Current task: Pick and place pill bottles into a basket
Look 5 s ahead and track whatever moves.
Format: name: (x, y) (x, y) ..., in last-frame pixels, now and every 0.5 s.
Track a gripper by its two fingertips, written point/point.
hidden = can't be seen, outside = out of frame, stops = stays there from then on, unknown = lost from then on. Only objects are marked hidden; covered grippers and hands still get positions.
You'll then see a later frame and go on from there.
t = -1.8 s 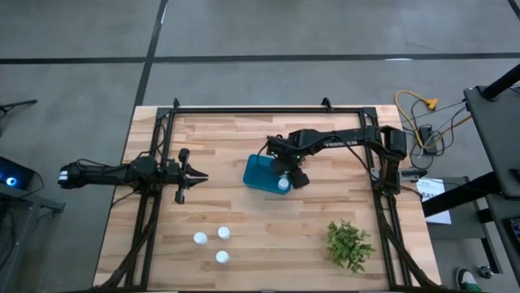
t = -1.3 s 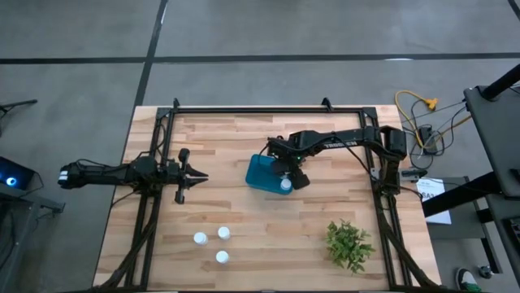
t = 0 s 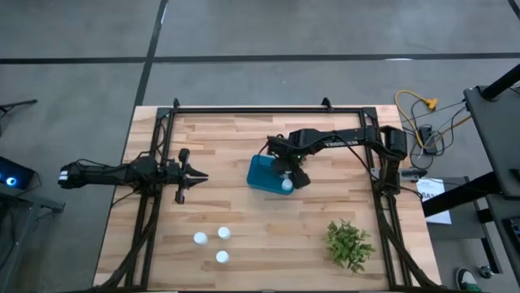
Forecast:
robot's right gripper: (288, 176)/(284, 168) (291, 178)/(287, 169) (291, 178)/(285, 167) (292, 176)/(287, 165) (290, 171)/(285, 159) (289, 159)/(285, 147) (292, 145)/(289, 133) (290, 137)/(287, 126) (292, 138)/(290, 127) stops

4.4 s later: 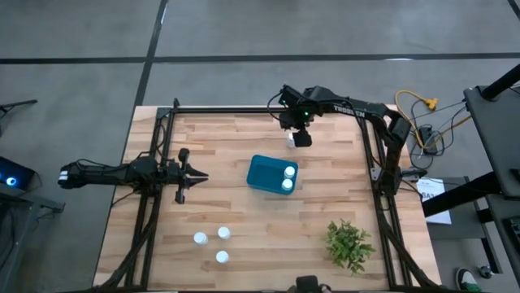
robot's right gripper: (293, 138)/(291, 128) (291, 141)/(289, 130) (291, 143)/(289, 133) (290, 145)/(289, 135) (291, 146)/(289, 137) (290, 144)/(289, 138) (290, 142)/(289, 136) (292, 143)/(291, 137) (291, 141)/(290, 134) (286, 144)/(284, 137) (279, 150)/(277, 142)

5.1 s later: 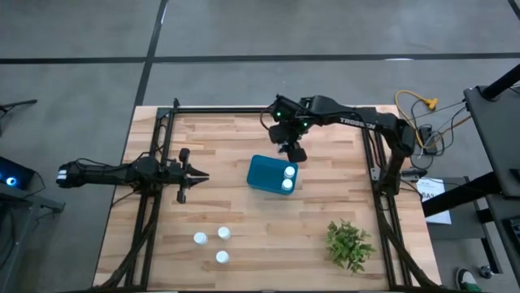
white pill bottle: (285, 144) (276, 165) (275, 171) (274, 175) (273, 177) (274, 180) stops
robot's right gripper: (279, 152)/(277, 145) (274, 169)/(270, 162) (271, 177)/(268, 170) (272, 179)/(268, 172) (274, 181)/(271, 174) (272, 184)/(269, 177) stops

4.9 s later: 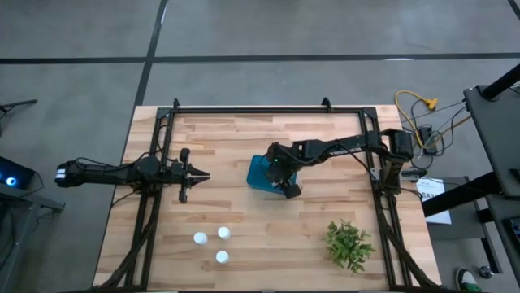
robot's left gripper: (210, 176)/(210, 178) (210, 176)/(210, 178) (210, 175)/(210, 177) (208, 179)/(208, 181) (205, 195)/(200, 203) (205, 201)/(197, 212) (209, 195)/(199, 209) (208, 199)/(196, 213) (227, 223)/(212, 235) (220, 243)/(207, 258) (222, 244)/(216, 262)
robot's right gripper: (273, 188)/(270, 179) (271, 185)/(267, 177) (266, 187)/(261, 179) (255, 203)/(250, 194) (256, 208)/(251, 199) (256, 208)/(250, 199) (256, 208)/(250, 199) (260, 207)/(253, 198) (263, 204)/(256, 195) (265, 199)/(259, 191) (265, 199)/(259, 190)

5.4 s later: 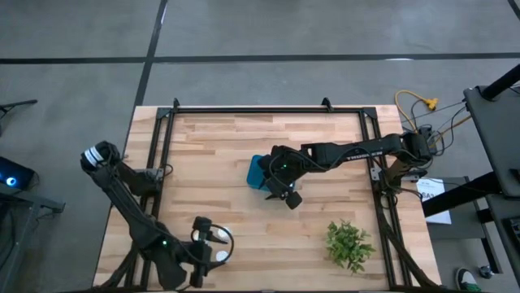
robot's left gripper: (227, 247)/(225, 264) (213, 262)/(205, 278) (206, 253)/(196, 265) (209, 258)/(197, 266) (205, 249)/(193, 254) (208, 244)/(195, 248) (210, 244)/(197, 247) (210, 243)/(198, 246) (213, 242)/(201, 245) (211, 236)/(200, 239) (211, 236)/(202, 238)

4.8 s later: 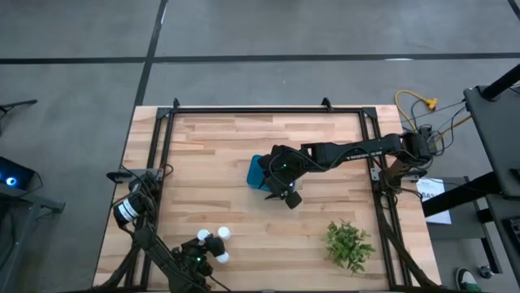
white pill bottle: (204, 236) (201, 234) (201, 232) (201, 224) (200, 206) (199, 188) (195, 171) (196, 169) (206, 180) (218, 183) (222, 182)
robot's left gripper: (213, 237)/(202, 240) (210, 236)/(204, 238) (210, 232)/(203, 234) (210, 229)/(207, 234) (209, 213)/(211, 221) (198, 184)/(204, 193) (193, 157)/(199, 164) (194, 159)/(200, 166) (217, 188)/(220, 196) (223, 182)/(225, 187) (230, 179)/(231, 183)
robot's right gripper: (265, 198)/(259, 190) (265, 198)/(259, 190) (265, 198)/(259, 190) (264, 198)/(258, 189) (264, 198)/(258, 189) (263, 199)/(257, 191) (256, 192)/(252, 183) (251, 193)/(246, 184) (246, 201)/(241, 190) (244, 195)/(241, 184) (243, 189)/(239, 171)

